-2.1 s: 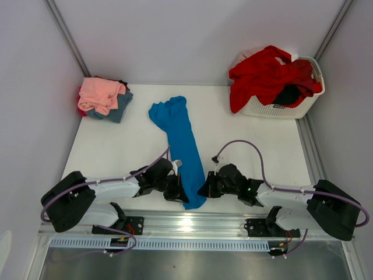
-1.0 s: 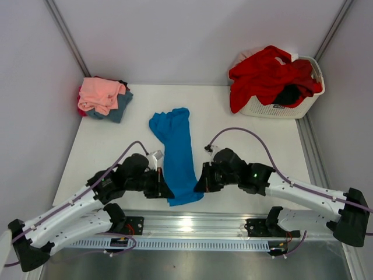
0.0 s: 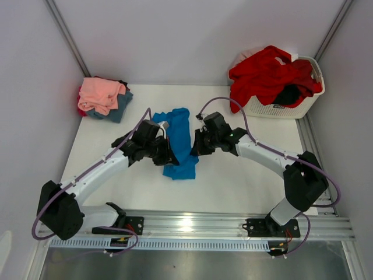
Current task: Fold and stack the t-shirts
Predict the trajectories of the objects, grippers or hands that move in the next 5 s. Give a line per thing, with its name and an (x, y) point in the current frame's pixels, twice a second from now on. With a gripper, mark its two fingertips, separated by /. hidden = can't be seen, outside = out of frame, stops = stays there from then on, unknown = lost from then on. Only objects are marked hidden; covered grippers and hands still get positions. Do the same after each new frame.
blue t-shirt: (175, 142) (175, 142) (175, 141) (174, 141) (174, 141) (174, 141) (173, 141) (173, 148) (180, 166) (181, 169) (181, 169)
robot's left gripper: (178, 164)/(178, 164) (175, 156)/(175, 156) (173, 155)/(173, 155) (170, 160)/(170, 159) (154, 154)/(168, 146) (145, 159)/(160, 152) (143, 162)/(158, 156) stops
robot's right gripper: (192, 154)/(192, 154) (191, 151)/(191, 151) (189, 149)/(189, 149) (186, 151)/(193, 150) (192, 142)/(207, 139) (197, 165)/(211, 164) (178, 174)/(189, 174) (183, 182)/(183, 182) (198, 203)/(198, 203) (192, 196)/(203, 192) (185, 197)/(193, 194)

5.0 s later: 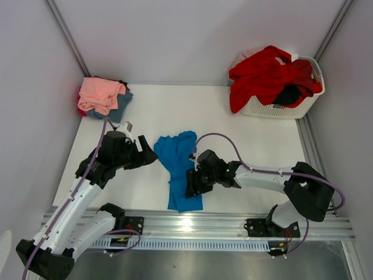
blue t-shirt: (181, 169) (181, 169) (181, 169) (181, 169) (181, 169) (181, 170) (184, 171) (187, 171) (189, 170) stops
robot's right gripper: (185, 197)/(193, 194) (181, 189)/(181, 189) (177, 174)/(177, 174) (176, 162)/(184, 160) (164, 138)/(174, 134) (166, 148)/(170, 146) (177, 147)/(177, 147) (184, 136)/(184, 136) (199, 137)/(199, 137) (196, 150)/(197, 149) (190, 150)/(202, 139)

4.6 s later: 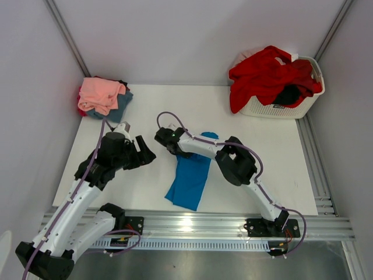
blue t-shirt: (192, 169) (191, 169) (191, 170) (191, 170) (191, 170) (191, 170) (184, 170) (178, 170) (181, 169) (184, 168) (186, 170)
robot's left gripper: (140, 160)/(155, 155) (139, 160)/(154, 155) (144, 161)/(158, 155) (166, 153)/(177, 146) (172, 141)/(183, 136) (177, 143)/(177, 143) (165, 145)/(165, 145) (159, 146)/(159, 146) (176, 143)/(176, 143) (178, 140)/(178, 140) (192, 142)/(192, 142)
robot's right gripper: (197, 150)/(197, 149) (186, 144)/(199, 134) (194, 139)/(210, 136) (197, 151)/(212, 150) (205, 154)/(221, 154) (208, 154)/(224, 155) (213, 157)/(226, 159) (206, 152)/(216, 153) (201, 154)/(210, 154) (195, 158)/(203, 158) (192, 156)/(200, 156)

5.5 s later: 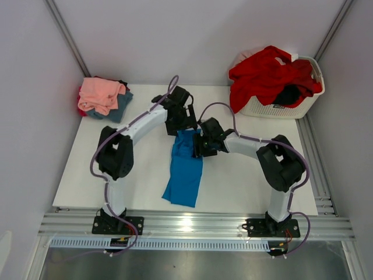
blue t-shirt: (185, 169) (187, 165) (187, 165) (187, 165) (187, 163) (189, 158) (190, 152) stops
robot's left gripper: (179, 135)/(196, 130) (162, 145)/(177, 137) (161, 154)/(174, 145) (172, 149)/(182, 140) (182, 144)/(192, 135) (184, 141)/(194, 133) (178, 131)/(188, 123) (172, 128)/(183, 121) (167, 141)/(178, 133) (162, 153)/(173, 146) (153, 162)/(165, 156)
robot's right gripper: (194, 157)/(203, 155) (209, 153)/(220, 153) (203, 151)/(212, 153) (196, 141)/(201, 145) (191, 136)/(196, 140) (192, 134)/(201, 137) (193, 114)/(204, 114) (204, 127)/(218, 127) (206, 167)/(220, 167) (205, 178)/(217, 179) (190, 181)/(200, 184)

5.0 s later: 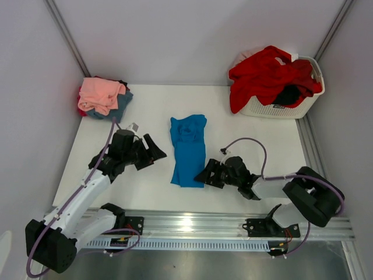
blue t-shirt: (189, 150) (185, 153) (186, 154) (188, 156) (191, 142) (194, 142) stops
robot's left gripper: (154, 162)/(166, 155) (151, 166)/(164, 160) (150, 166)/(163, 161) (152, 166)/(165, 161) (154, 164)/(166, 158) (153, 162)/(165, 156) (156, 163)/(167, 156) (183, 158)/(193, 151) (191, 158)/(195, 155) (192, 155)/(195, 153) (189, 158)/(193, 156)
robot's right gripper: (194, 179)/(204, 182) (186, 190)/(186, 190) (185, 192)/(185, 192) (187, 177)/(187, 177) (194, 128)/(194, 128) (194, 123)/(194, 123) (189, 123)/(203, 125) (201, 140)/(212, 140) (209, 146)/(212, 145) (209, 147)/(212, 147) (210, 150)/(214, 149)

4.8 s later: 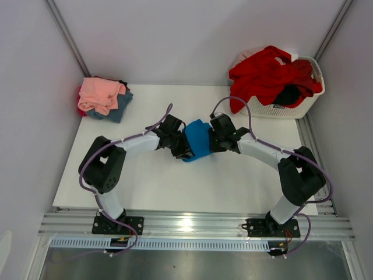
blue t-shirt: (195, 141) (195, 141) (195, 141) (195, 141) (194, 141) (190, 144) (183, 153) (178, 158) (183, 154) (185, 150) (186, 148)
robot's left gripper: (191, 158)/(194, 156) (186, 158)/(190, 157) (188, 155)/(191, 154) (189, 155)/(189, 155) (188, 155)/(188, 155) (184, 157)/(184, 157) (170, 169)/(170, 169) (168, 176)/(168, 176) (174, 171)/(174, 171) (180, 164)/(180, 164) (179, 165)/(179, 165)
robot's right gripper: (210, 149)/(214, 149) (210, 150)/(214, 149) (210, 149)/(214, 149) (211, 148)/(211, 148) (211, 148)/(211, 148) (212, 147)/(212, 147) (220, 145)/(220, 145) (205, 151)/(216, 151) (194, 159)/(203, 159) (195, 161)/(195, 161) (191, 160)/(201, 158)

